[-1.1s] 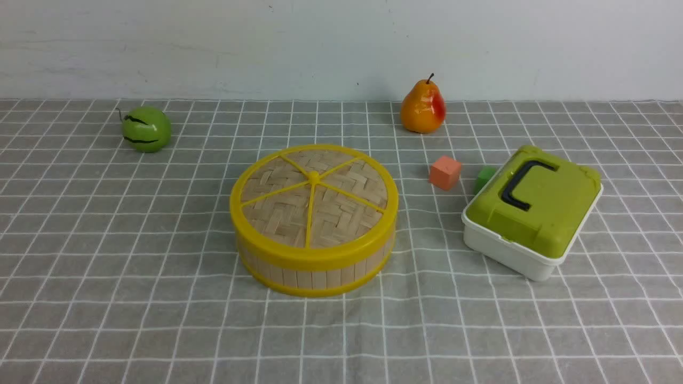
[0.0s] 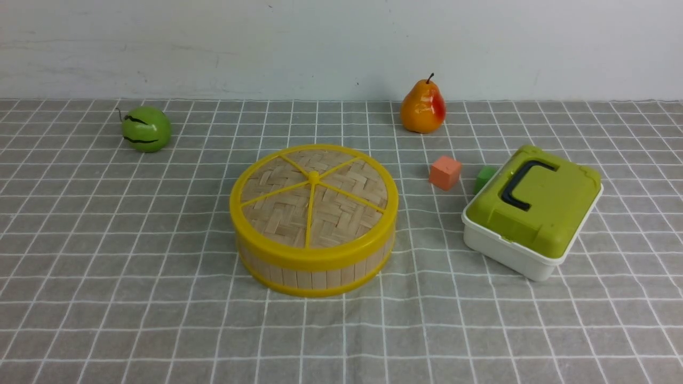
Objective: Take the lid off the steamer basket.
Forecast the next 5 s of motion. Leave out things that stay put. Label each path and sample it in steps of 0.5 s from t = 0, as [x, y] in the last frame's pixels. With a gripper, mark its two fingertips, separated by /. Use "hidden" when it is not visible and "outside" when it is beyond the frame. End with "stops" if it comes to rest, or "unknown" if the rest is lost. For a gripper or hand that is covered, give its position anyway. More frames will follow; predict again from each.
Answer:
yellow-rimmed woven steamer lid: [314, 203] [314, 203] [314, 203] [314, 203] [314, 203] [314, 203] [314, 203] [314, 203] [316, 193] [230, 115] [122, 185]
robot's left gripper: outside outside outside outside [155, 51]/[155, 50] [330, 120]/[331, 120] [299, 161]/[325, 169] [305, 179]/[321, 184] [310, 172]/[319, 175] outside [116, 169]/[127, 167]

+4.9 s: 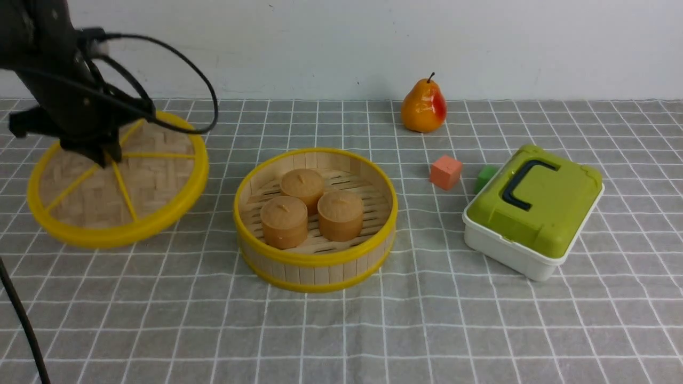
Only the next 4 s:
yellow-rimmed woven steamer lid: [118, 179] [148, 223] stops
robot's left gripper: [103, 150]/[114, 149] [126, 187]/[148, 182] outside outside outside outside outside stops

